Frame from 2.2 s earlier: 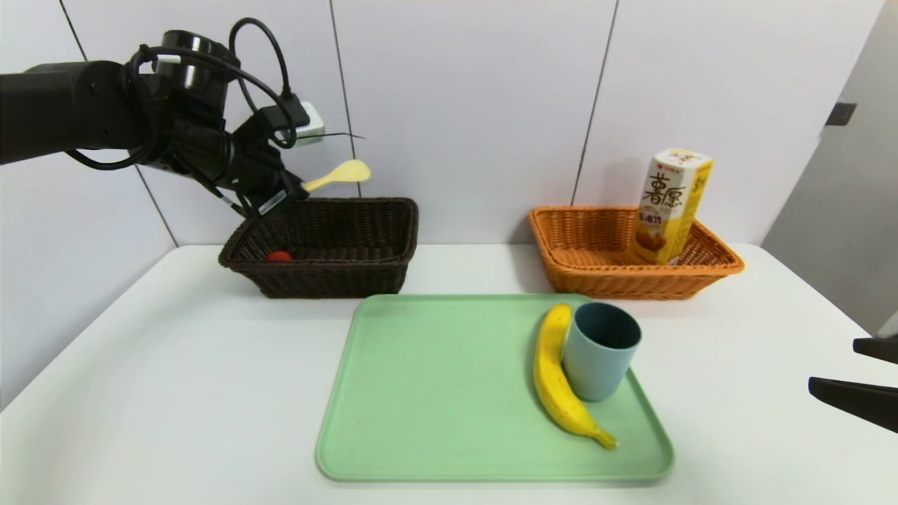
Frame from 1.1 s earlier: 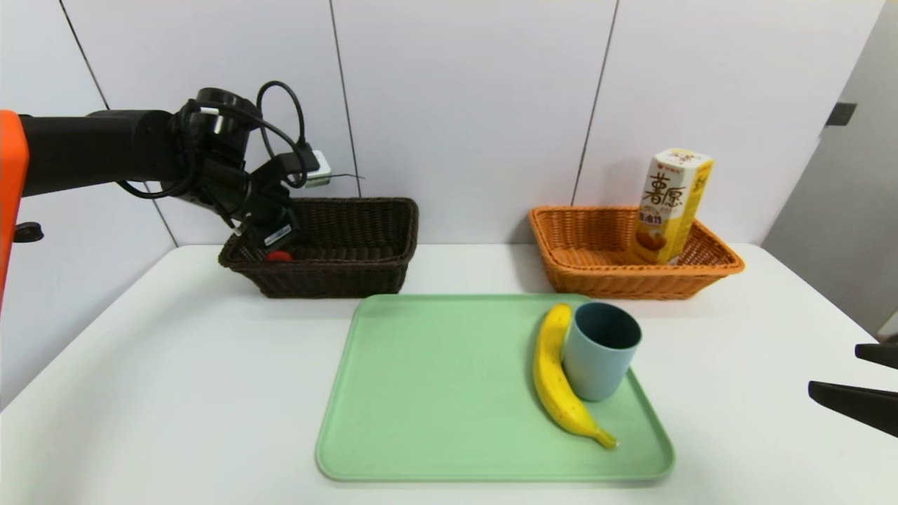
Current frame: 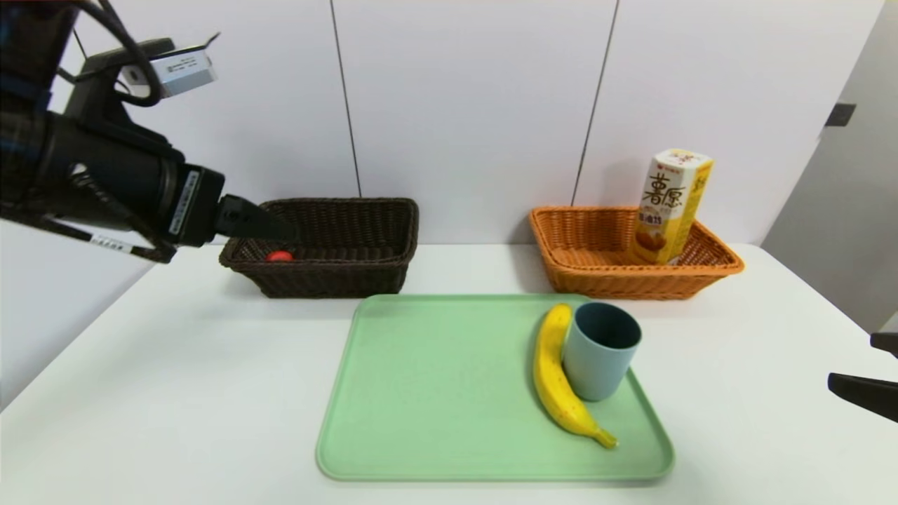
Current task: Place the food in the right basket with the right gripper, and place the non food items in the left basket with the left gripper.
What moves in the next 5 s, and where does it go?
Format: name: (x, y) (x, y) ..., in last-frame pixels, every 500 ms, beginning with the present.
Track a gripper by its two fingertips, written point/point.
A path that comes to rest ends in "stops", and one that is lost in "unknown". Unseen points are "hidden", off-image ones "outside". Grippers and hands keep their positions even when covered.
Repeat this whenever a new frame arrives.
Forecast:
robot's left gripper: (231, 214)/(294, 231) (173, 309)/(232, 364) (160, 335)/(214, 407) (167, 337)/(221, 411) (172, 343)/(225, 419) (179, 345)/(233, 419) (188, 347)/(243, 419) (191, 351)/(246, 423) (199, 344)/(254, 413) stops
robot's right gripper: (832, 381)/(872, 341) (852, 377)/(889, 335) (819, 406)/(848, 352) (718, 440)/(752, 382) (659, 480)/(695, 418) (600, 497)/(642, 427) (569, 479)/(616, 412) (555, 461)/(605, 403) (541, 452)/(593, 398) stops

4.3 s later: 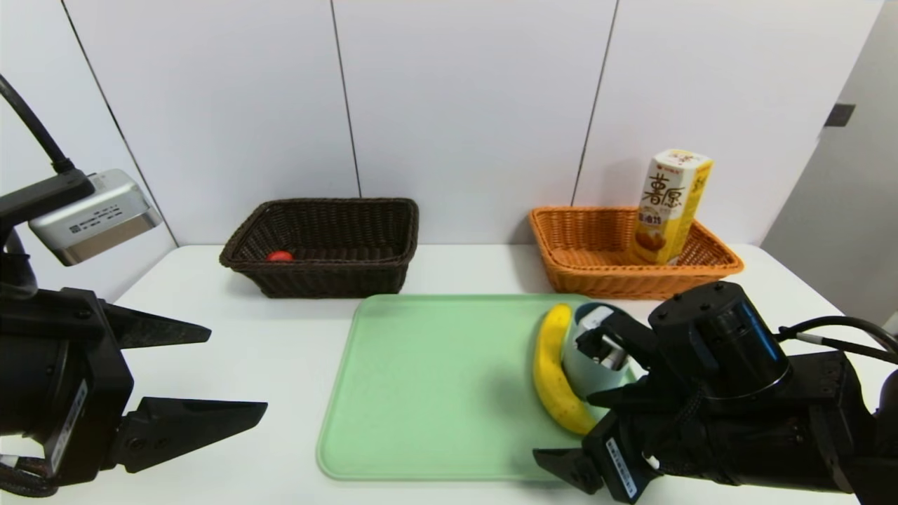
yellow banana: (560, 379) (560, 379) (560, 379) (560, 379) (559, 379) (558, 379) (553, 377) (543, 372) (533, 367) (518, 370) (509, 370)
robot's left gripper: (200, 344)/(256, 413) (201, 345)/(257, 413) (201, 348)/(257, 417) (202, 348)/(257, 418) (203, 350)/(258, 421) (203, 351)/(258, 421) (202, 351)/(257, 421) (202, 351)/(256, 421) (200, 350)/(254, 421) (198, 353)/(252, 425) (195, 358)/(249, 431)
robot's right gripper: (540, 455)/(591, 402) (537, 451)/(589, 399) (533, 455)/(585, 402) (526, 442)/(579, 392) (525, 450)/(577, 399) (525, 453)/(577, 402) (533, 446)/(570, 409) (552, 430)/(554, 428) (552, 429)/(554, 427) (554, 418)/(556, 415) (563, 403)/(565, 400)

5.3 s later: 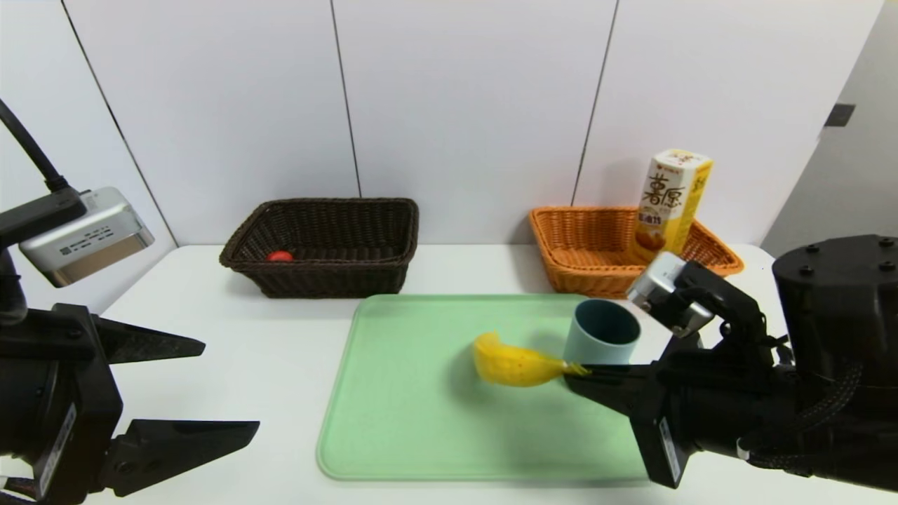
yellow banana: (516, 363) (532, 353) (529, 305) (541, 254) (563, 203) (584, 165) (599, 179) (601, 198) (603, 203) (602, 225) (601, 247)
robot's right gripper: (572, 380)/(575, 377) (579, 338)/(581, 335) (578, 296)/(580, 294) (573, 218)/(575, 216) (605, 138)/(608, 137) (634, 123)/(637, 122) (637, 145)/(640, 144) (632, 165)/(634, 164) (633, 170)/(635, 169) (631, 182)/(634, 180) (614, 192)/(647, 174)

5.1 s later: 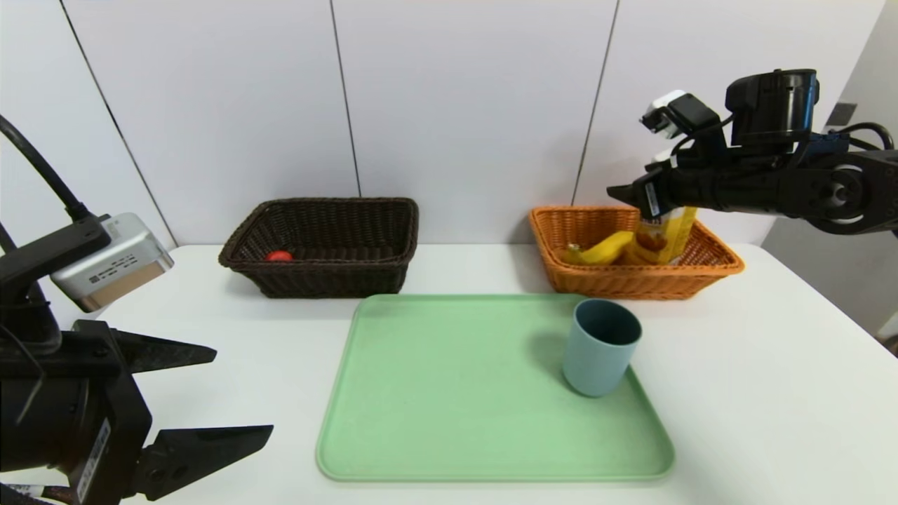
robot's left gripper: (207, 364)/(263, 434) (204, 366)/(260, 436) (199, 364)/(257, 432) (195, 356)/(253, 423) (242, 291)/(306, 337) (383, 269)/(449, 311) (494, 291)/(554, 343) (530, 326)/(583, 387) (559, 330)/(614, 389) (587, 329)/(645, 388) (592, 326)/(649, 381)
robot's right gripper: (613, 193)/(649, 173) (613, 183)/(661, 159) (654, 170)/(708, 159) (723, 202)/(774, 189) (825, 270)/(877, 248) (874, 279)/outside (883, 278)/outside (884, 278)/outside (882, 280)/outside (882, 280)/outside (878, 288)/outside

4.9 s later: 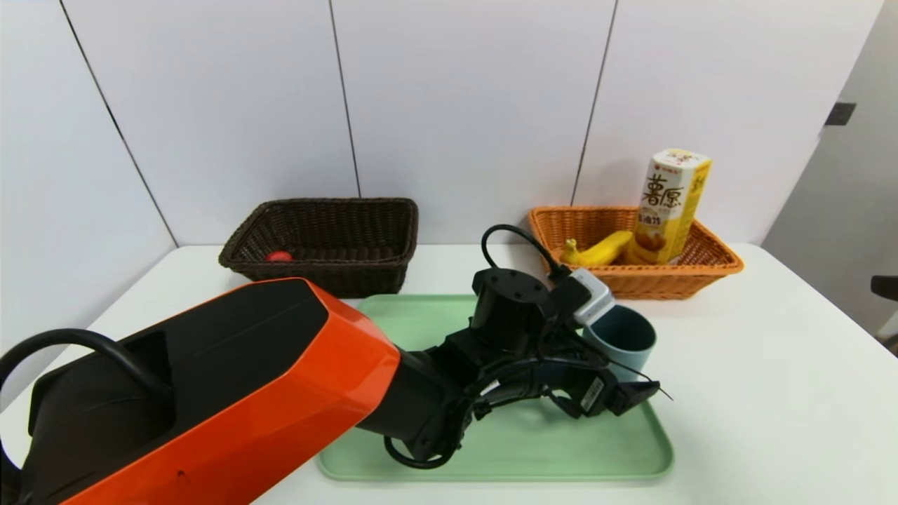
light blue cup: (615, 351) (610, 347) (545, 289) (466, 217) (377, 189) (336, 201) (330, 211) (333, 221) (335, 231) stops
robot's left gripper: (591, 326)/(648, 381) (598, 329)/(637, 363) (580, 297)/(621, 326) (463, 209)/(501, 224) (356, 178)/(390, 184) (322, 195)/(353, 198) (327, 213)/(355, 215) (326, 222)/(359, 225) (309, 210)/(351, 213) (247, 165)/(303, 163) (118, 197)/(203, 191)
robot's right gripper: (878, 286)/outside (880, 288)/outside (881, 289)/outside (877, 310)/outside (865, 309)/outside (860, 306)/outside (861, 305)/outside (860, 304)/outside (860, 304)/outside (886, 303)/outside outside

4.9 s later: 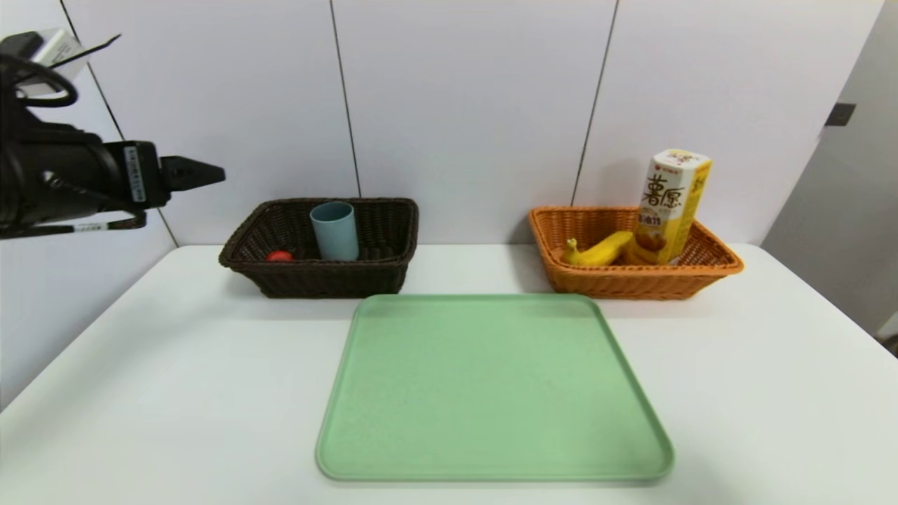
robot's left gripper: (139, 186)/(219, 180) (16, 296)/(121, 295) outside/(87, 384) outside/(97, 479) (33, 488)/outside outside outside outside outside outside outside
robot's right gripper: outside outside outside outside outside outside (874, 502)/outside outside stops

